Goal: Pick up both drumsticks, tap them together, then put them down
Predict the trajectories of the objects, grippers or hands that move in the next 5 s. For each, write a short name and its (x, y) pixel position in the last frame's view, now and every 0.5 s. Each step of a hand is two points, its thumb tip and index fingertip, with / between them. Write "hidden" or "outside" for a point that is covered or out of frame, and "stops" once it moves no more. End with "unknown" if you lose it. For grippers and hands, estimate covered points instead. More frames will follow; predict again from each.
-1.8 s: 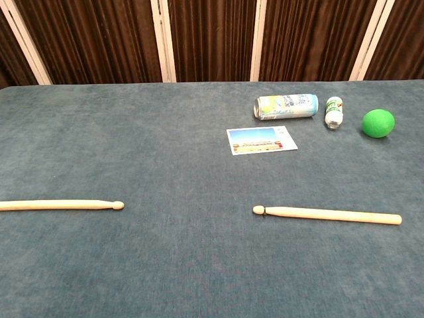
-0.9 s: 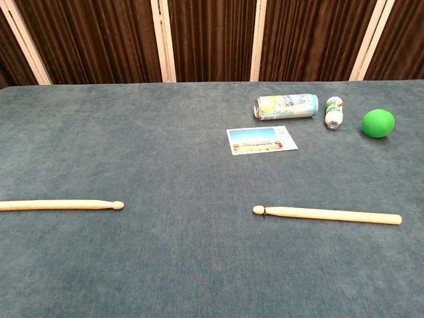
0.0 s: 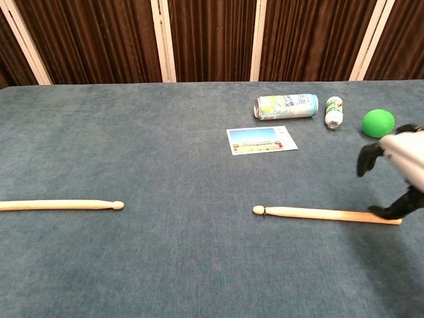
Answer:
wooden drumstick with black neck band: (328, 215) (328, 215) (328, 215) (328, 215) (328, 215) (328, 215) (325, 216) (325, 205) (328, 168) (358, 58) (395, 23)
right robot hand: (370, 209)/(360, 176) (347, 219)/(339, 187) (340, 221)/(335, 195) (339, 225)/(338, 203) (337, 224)/(338, 208) (334, 223)/(337, 211) (331, 224)/(334, 213) (328, 213)/(332, 201) (332, 179)/(337, 166) (366, 77)/(378, 61) (399, 40)/(411, 24)

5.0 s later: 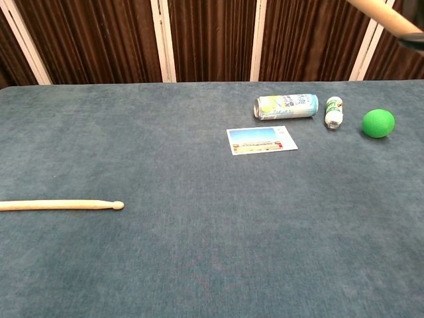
wooden drumstick with black neck band: (395, 23) (411, 13) (405, 19) (404, 20) (403, 21) (404, 20) (404, 20) (403, 21) (404, 20) stops
plain wooden drumstick: (56, 205) (56, 205) (56, 205) (56, 205) (56, 205) (56, 205) (56, 205) (55, 204) (54, 203) (53, 201) (54, 185)
left robot hand: outside (0, 182)/(0, 156) (0, 209)/(4, 182) (10, 215)/(11, 194) (21, 215)/(20, 199) (27, 213)/(24, 200) (26, 212)/(19, 202) (24, 211)/(16, 202) (22, 211)/(13, 202) (19, 209)/(8, 200) (21, 197)/(8, 187)
right robot hand: (399, 40)/(411, 24) (419, 31)/(423, 15) (415, 40)/(423, 22) (417, 42)/(423, 24) (419, 44)/(423, 26) (422, 43)/(423, 26) (423, 43)/(423, 26) outside outside outside outside

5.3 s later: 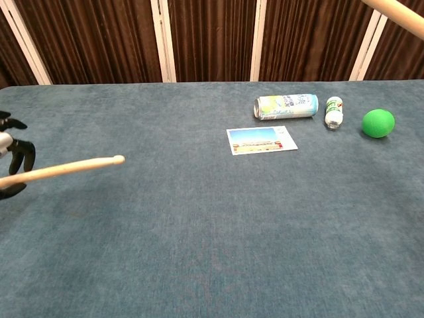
wooden drumstick with black neck band: (405, 17) (391, 21) (339, 33) (277, 43) (253, 38) (246, 36) (242, 38) (242, 41) (259, 34) (264, 36) (250, 36)
plain wooden drumstick: (55, 171) (61, 109) (85, 58) (129, 66) (162, 63) (189, 56) (199, 53) (198, 47) (192, 48) (180, 42) (183, 42)
left robot hand: (25, 185)/(12, 174) (38, 134)/(26, 123) (59, 98)/(50, 86) (101, 111)/(92, 102) (133, 111)/(123, 103) (159, 103)/(147, 96) (175, 99)/(161, 93) (174, 95)/(161, 88) (166, 97)/(153, 90) (156, 94)/(144, 88) (159, 96)/(146, 89)
right robot hand: outside (407, 42)/(411, 25) (350, 49)/(359, 34) (286, 57)/(293, 44) (259, 51)/(267, 38) (250, 47)/(257, 34) (247, 51)/(255, 37) (249, 54)/(255, 39) (265, 48)/(272, 34) (271, 50)/(278, 36) (255, 49)/(262, 34)

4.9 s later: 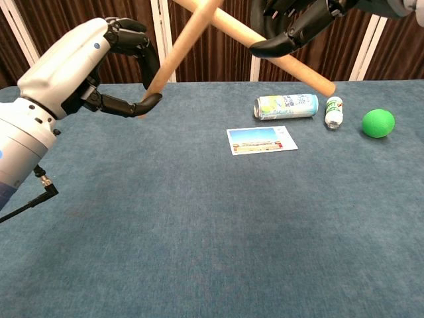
wooden drumstick with black neck band: (246, 36) (274, 39) (342, 75) (384, 109) (384, 127) (383, 138) (372, 165) (363, 187) (360, 186) stops
plain wooden drumstick: (185, 42) (169, 40) (92, 89) (41, 158) (51, 185) (65, 186) stops
left robot hand: (161, 96)/(148, 89) (143, 94)/(132, 86) (66, 123)/(56, 111) (20, 172)/(9, 161) (27, 193)/(22, 180) (34, 185)/(42, 162) (17, 101)/(26, 76) outside outside outside outside
right robot hand: (250, 48)/(258, 33) (285, 53)/(292, 40) (350, 87)/(356, 74) (393, 119)/(396, 107) (395, 137)/(397, 124) (395, 147)/(396, 134) (382, 172)/(382, 160) (367, 193)/(368, 182) (363, 192)/(354, 177) (368, 177)/(343, 143) (423, 96)/(415, 62)

